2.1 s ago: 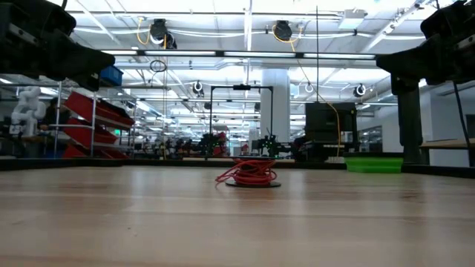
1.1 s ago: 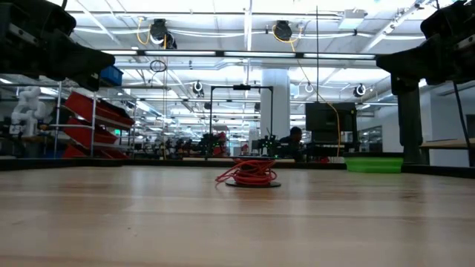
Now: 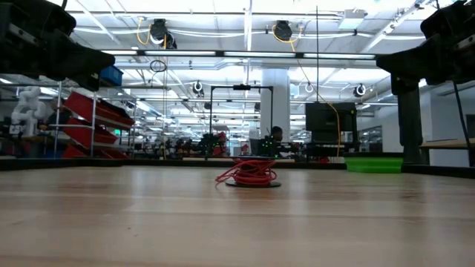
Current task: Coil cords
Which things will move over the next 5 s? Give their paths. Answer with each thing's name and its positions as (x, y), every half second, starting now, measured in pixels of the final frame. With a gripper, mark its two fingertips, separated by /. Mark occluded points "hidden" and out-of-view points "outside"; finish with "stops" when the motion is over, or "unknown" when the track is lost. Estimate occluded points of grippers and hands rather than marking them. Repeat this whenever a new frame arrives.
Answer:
robot's left gripper: (111, 61)/(111, 61) (111, 61)/(111, 61) (111, 61)/(111, 61) (111, 60)/(111, 60) (114, 42)/(114, 42) outside outside outside outside stops
robot's right gripper: (378, 66)/(378, 66) (378, 65)/(378, 65) (379, 4)/(379, 4) outside outside (316, 9)/(316, 9) (323, 14)/(323, 14) (325, 80)/(318, 81) (302, 133)/(283, 116) (288, 171)/(270, 142) (266, 176)/(250, 147)

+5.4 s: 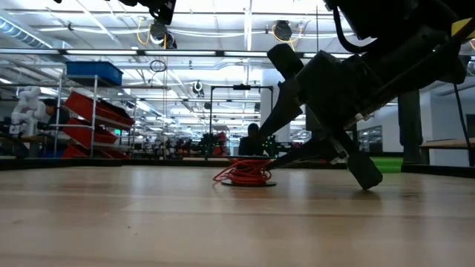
black spool with red cord: (249, 171) (246, 156) (244, 140) (246, 127) (255, 95) (263, 21) (267, 9) (268, 17) (266, 24) (265, 31) (266, 35)
robot's left gripper: outside outside outside (207, 18)/(207, 18) outside outside outside (224, 12)/(224, 7) (218, 9)/(217, 2) (213, 26)/(212, 13) (216, 48)/(217, 38)
robot's right gripper: (266, 169)/(254, 147) (263, 158)/(261, 154) (259, 149)/(259, 149) (264, 117)/(264, 117) (269, 82)/(269, 82) (280, 8)/(280, 8) (285, 14)/(285, 14) (278, 26)/(278, 26) (277, 34)/(277, 34) stops

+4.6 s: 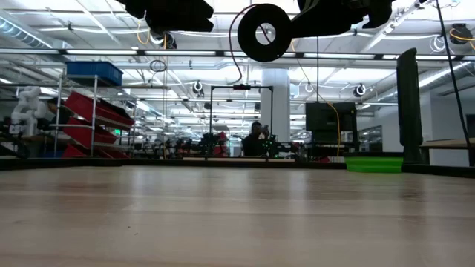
black spool with red cord: (264, 33) (266, 36) (267, 37) (266, 36) (267, 37) (268, 39) (268, 40) (269, 41) (270, 47) (270, 59) (268, 63)
robot's left gripper: (213, 27)/(211, 14) (217, 56)/(217, 47) (223, 57)/(225, 49) (236, 65)/(239, 60) (241, 69)/(245, 65) (241, 68)/(244, 66) (241, 69)/(243, 68) (241, 69)/(243, 69) (242, 69)/(242, 69) (256, 32)/(256, 32) (263, 9)/(263, 9)
robot's right gripper: (278, 36)/(278, 36) (279, 38)/(279, 38) (280, 41)/(280, 41) (280, 39)/(280, 39) (280, 41)/(280, 41) (280, 41)/(280, 41) (282, 43)/(282, 43) (281, 43)/(281, 43) (284, 50)/(284, 50) (284, 60)/(284, 60) (283, 64)/(283, 64)

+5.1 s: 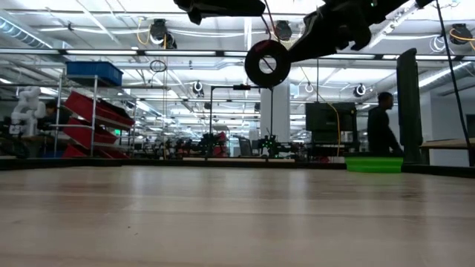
black spool with red cord: (268, 64) (264, 56) (261, 50) (264, 56) (264, 57) (267, 50) (270, 42) (274, 34) stops
robot's left gripper: (263, 10)/(263, 10) outside (285, 29)/(286, 29) (288, 56)/(288, 56) (283, 54)/(286, 48) (240, 2)/outside outside (211, 6)/outside outside outside (246, 17)/(252, 11)
robot's right gripper: (281, 62)/(281, 62) (277, 55)/(277, 55) (275, 51)/(275, 51) (279, 58)/(279, 58) (279, 58)/(279, 58) (288, 40)/(288, 40) stops

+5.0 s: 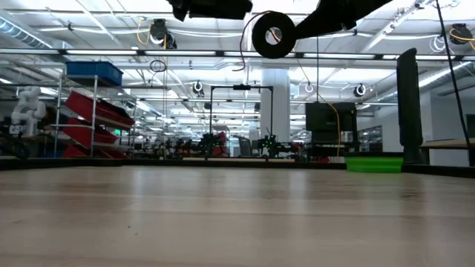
robot's left gripper: (246, 17)/(252, 11) (243, 22)/(250, 18) outside (222, 2)/outside (225, 16)/(233, 11) (231, 21)/(238, 16) (234, 18)/(242, 13) (237, 17)/(244, 10) (241, 14)/(247, 7) (227, 37)/(234, 34) (229, 39)/(236, 36)

